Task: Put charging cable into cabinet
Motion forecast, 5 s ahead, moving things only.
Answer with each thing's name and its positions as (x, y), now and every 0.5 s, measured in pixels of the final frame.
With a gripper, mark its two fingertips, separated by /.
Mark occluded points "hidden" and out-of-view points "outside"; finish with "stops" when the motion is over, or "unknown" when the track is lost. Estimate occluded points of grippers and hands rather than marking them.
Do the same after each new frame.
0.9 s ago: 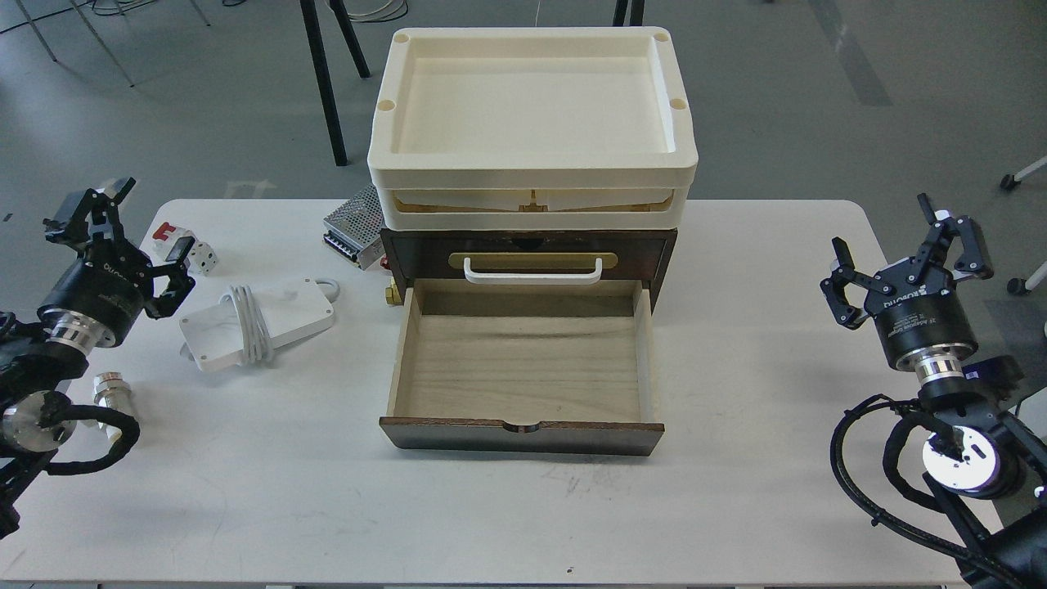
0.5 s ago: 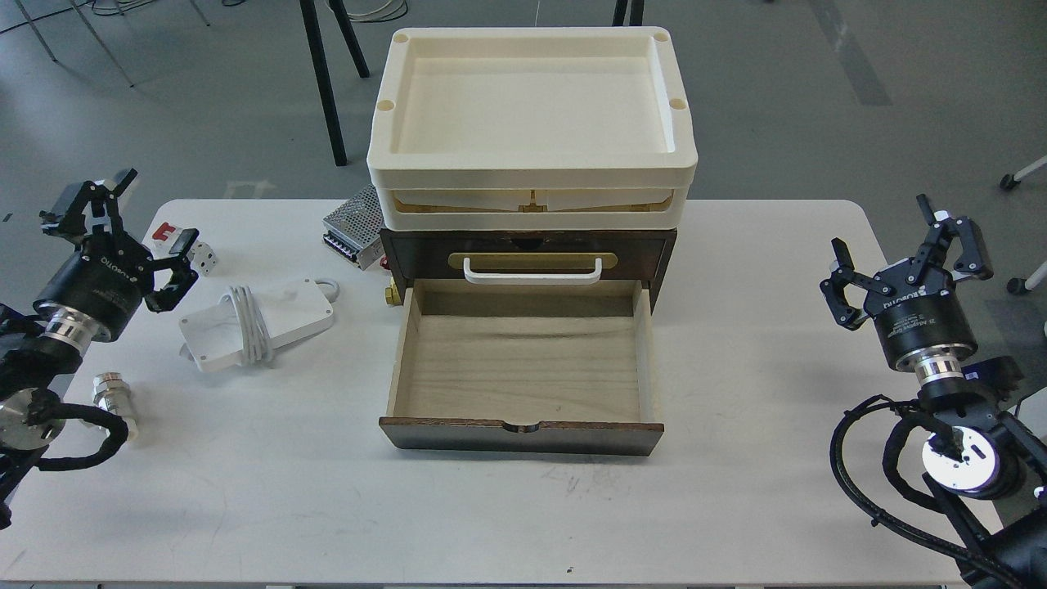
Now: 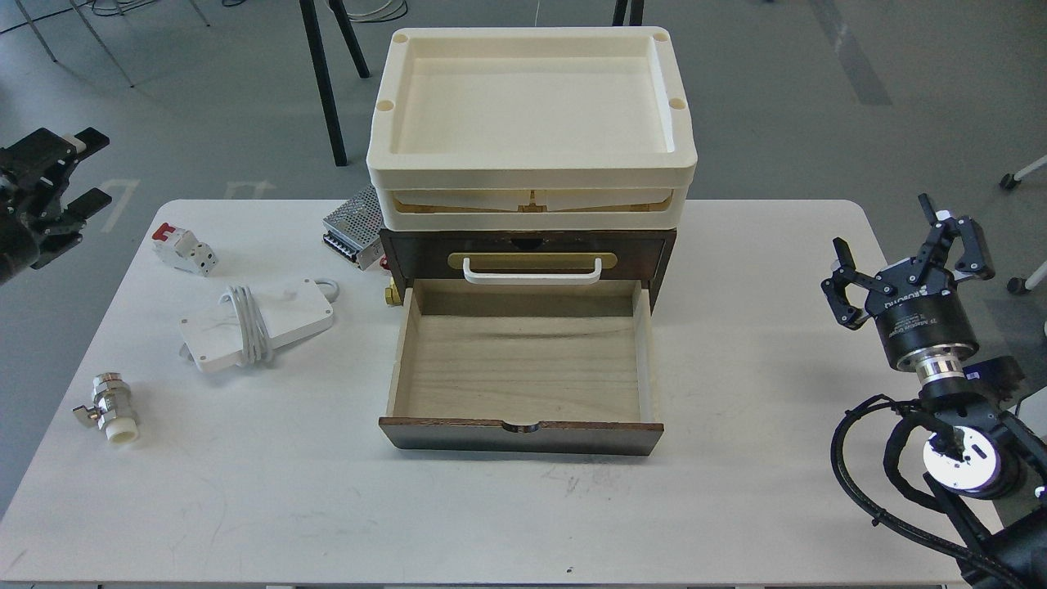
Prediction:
white power strip with coiled cable: (259, 324) (259, 324) (259, 324) (259, 324) (259, 324) (231, 309) (161, 269) (91, 229) hidden hidden (530, 33)
robot's left gripper: (99, 157)/(95, 209) (143, 225)/(83, 228) (247, 287)/(196, 284) (278, 310)/(228, 305) (270, 306)/(220, 302) (269, 325)/(232, 322) (253, 328)/(253, 328) (149, 283)/(149, 283) outside outside outside

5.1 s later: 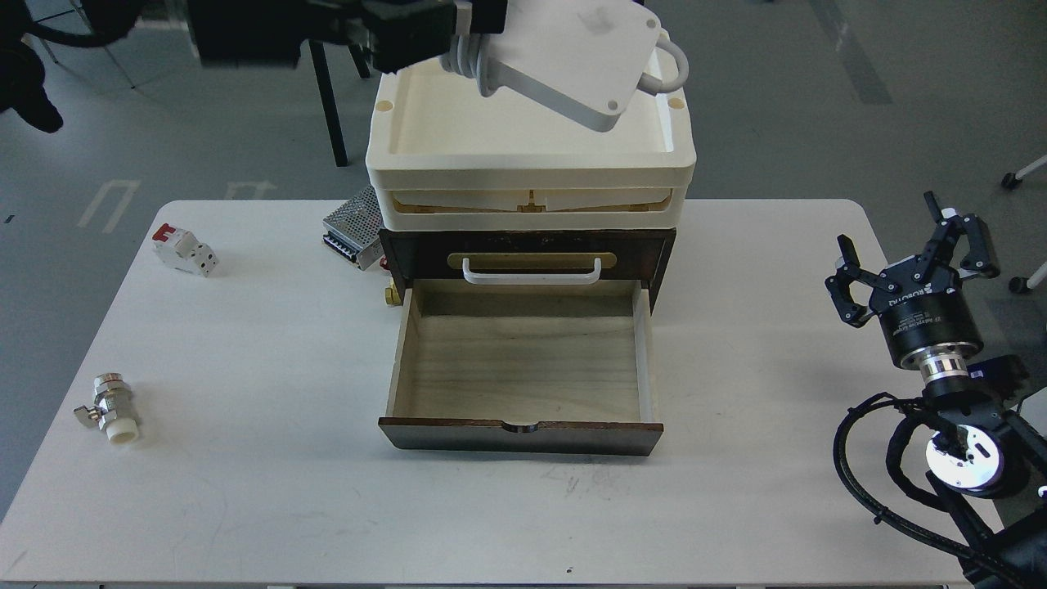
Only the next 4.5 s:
white power strip with coiled cable: (530, 33) (553, 198) (538, 255) (510, 306) (509, 340) (529, 347) (538, 363) (548, 374) stops
robot's left gripper: (495, 64)/(495, 64) (515, 199)/(515, 199) (508, 263)/(507, 263) (470, 313)/(470, 313) (478, 345)/(477, 344) (507, 352)/(506, 351) (516, 366)/(508, 361) (526, 373)/(498, 358) (484, 326)/(453, 313) (297, 223)/(288, 260)

